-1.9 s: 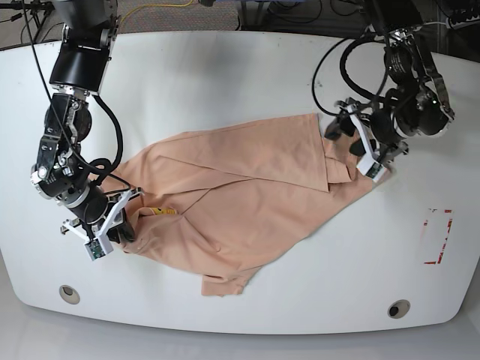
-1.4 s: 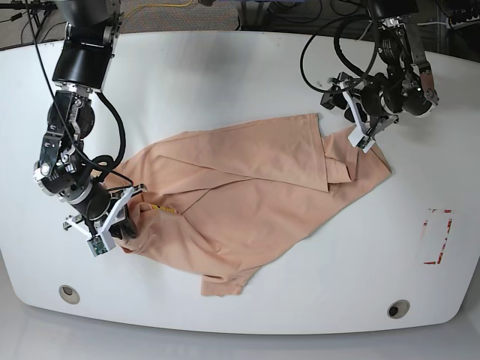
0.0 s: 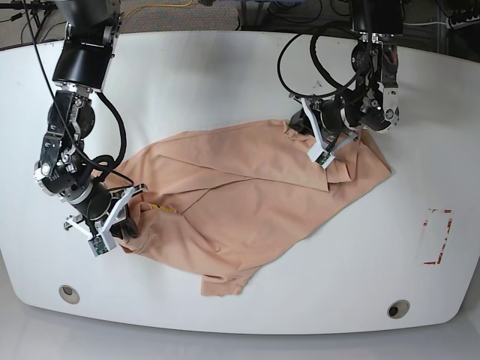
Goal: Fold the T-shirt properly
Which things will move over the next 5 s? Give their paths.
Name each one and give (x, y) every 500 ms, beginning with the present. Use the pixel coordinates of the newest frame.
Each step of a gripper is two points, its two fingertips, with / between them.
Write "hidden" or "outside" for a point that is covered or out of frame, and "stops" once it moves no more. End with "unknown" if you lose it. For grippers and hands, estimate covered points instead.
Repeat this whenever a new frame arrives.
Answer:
peach T-shirt with emoji print: (245, 195) (243, 197) (238, 202) (238, 205) (258, 219) (283, 241) (278, 244) (275, 241) stops
robot's left gripper: (296, 132)/(295, 131) (308, 143)/(307, 142) (340, 169)/(339, 169) (372, 198)/(371, 198) (399, 264)/(398, 264) outside outside (447, 337)/(447, 337) (436, 237)/(419, 233) (459, 204)/(434, 201) (478, 195)/(454, 194)
robot's right gripper: (134, 236)/(130, 238) (134, 237)/(130, 238) (128, 227)/(123, 229) (126, 229)/(122, 231) (119, 268)/(115, 269) (96, 341)/(92, 342) outside (123, 321)/(117, 323) (159, 239)/(124, 246) (191, 194)/(159, 198) (213, 181)/(182, 183)

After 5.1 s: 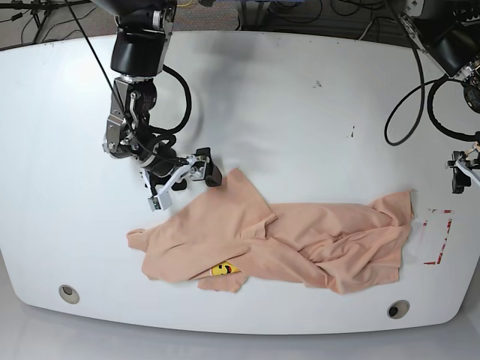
peach T-shirt with emoji print: (275, 241) (275, 241) (275, 241) (275, 241) (270, 229) (265, 217) (261, 209) (258, 205) (257, 205) (254, 202) (259, 195)
robot's left gripper: outside/(456, 194) (478, 190)/(455, 189) (478, 191)/(456, 189) (478, 188)/(455, 186) (473, 194)/(448, 192) (449, 205)/(427, 206) (417, 211)/(397, 212) (407, 211)/(387, 213) (402, 200)/(386, 200) (383, 195)/(382, 195) (402, 185)/(401, 184)
robot's right gripper: (215, 184)/(185, 185) (240, 190)/(211, 193) (245, 192)/(215, 196) (230, 193)/(214, 197) (216, 184)/(216, 184) (209, 156)/(208, 156) (201, 144)/(201, 144) (199, 142)/(198, 142) (197, 148)/(196, 148) (195, 143)/(194, 143) (191, 137)/(190, 138)

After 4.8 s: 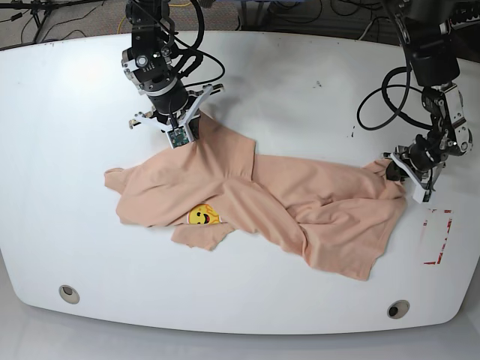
peach T-shirt with emoji print: (257, 196) (264, 195) (271, 194) (287, 200) (287, 220) (287, 256) (294, 304) (300, 332) (281, 298) (265, 242) (264, 196)
robot's left gripper: (392, 181)/(391, 181) (412, 184)/(411, 184) (417, 191)/(415, 191) (431, 222)/(429, 222) (461, 273)/(460, 273) outside outside outside outside (465, 239)/(464, 239) (450, 183)/(448, 182)
robot's right gripper: (194, 138)/(193, 139) (191, 140)/(190, 140) (189, 146)/(188, 146) (169, 194)/(168, 194) (149, 265)/(148, 265) (121, 335)/(120, 336) outside outside (63, 350)/(62, 351) (87, 220)/(86, 221) (112, 154)/(111, 154)

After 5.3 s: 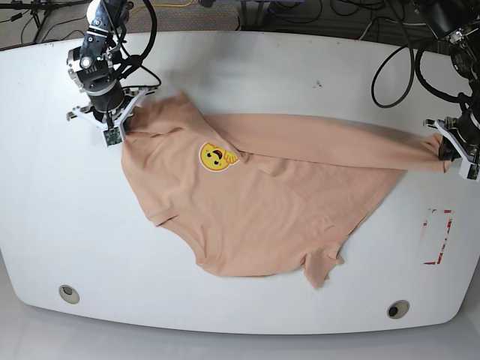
peach T-shirt with emoji print: (264, 180) (267, 175) (270, 170) (273, 166) (273, 166) (273, 165) (273, 164) (282, 161) stops
robot's left gripper: (444, 162)/(442, 162) (446, 127)/(445, 126) (446, 103)/(445, 102) (445, 104)/(444, 103) (448, 105)/(442, 103) (450, 108)/(432, 101) (450, 107)/(435, 101) (466, 111)/(449, 105) outside/(464, 116) (473, 156)/(454, 151) (419, 206)/(400, 200)
robot's right gripper: (123, 132)/(122, 132) (132, 114)/(131, 115) (133, 111)/(132, 112) (135, 107)/(134, 108) (136, 104)/(135, 105) (143, 104)/(143, 104) (149, 104)/(148, 105) stops

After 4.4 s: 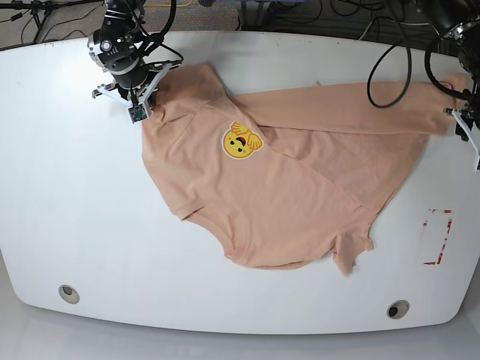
robot's left gripper: outside/(464, 143) (427, 203)/(409, 197) (392, 211)/(376, 208) (372, 213)/(356, 209) (377, 211)/(361, 207) (381, 209)/(365, 205) (373, 208)/(358, 202) (366, 205)/(365, 205) (377, 224)/(376, 224) (390, 218)/(388, 217) (390, 214)/(370, 207)
robot's right gripper: (150, 105)/(150, 105) (150, 105)/(149, 105) (150, 106)/(149, 107) (150, 109)/(149, 109) (150, 109)/(149, 109) (150, 109)/(149, 109) (150, 109)/(149, 109) (150, 110)/(149, 111) (150, 112)/(149, 113) (150, 115)/(149, 115) (150, 117)/(149, 117)

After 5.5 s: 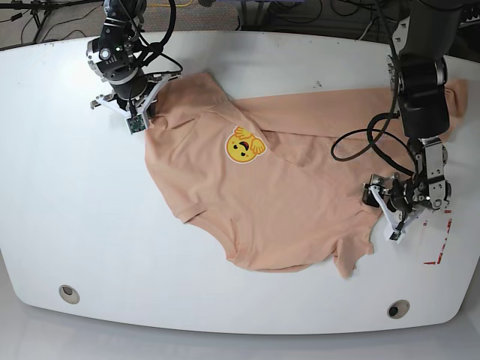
peach T-shirt with emoji print: (286, 166) (287, 168) (289, 171) (293, 172) (298, 169) (298, 169) (298, 169) (298, 169) (298, 169) (298, 171) (304, 167)
robot's left gripper: (386, 209)/(366, 203) (376, 206)/(375, 206) (381, 214)/(380, 214) (382, 210)/(381, 210) (397, 196)/(392, 194) (395, 191)/(393, 190) (410, 210)/(390, 201) (399, 205)/(383, 199) (391, 197)/(387, 196) (390, 204)/(389, 203) (408, 196)/(407, 195)

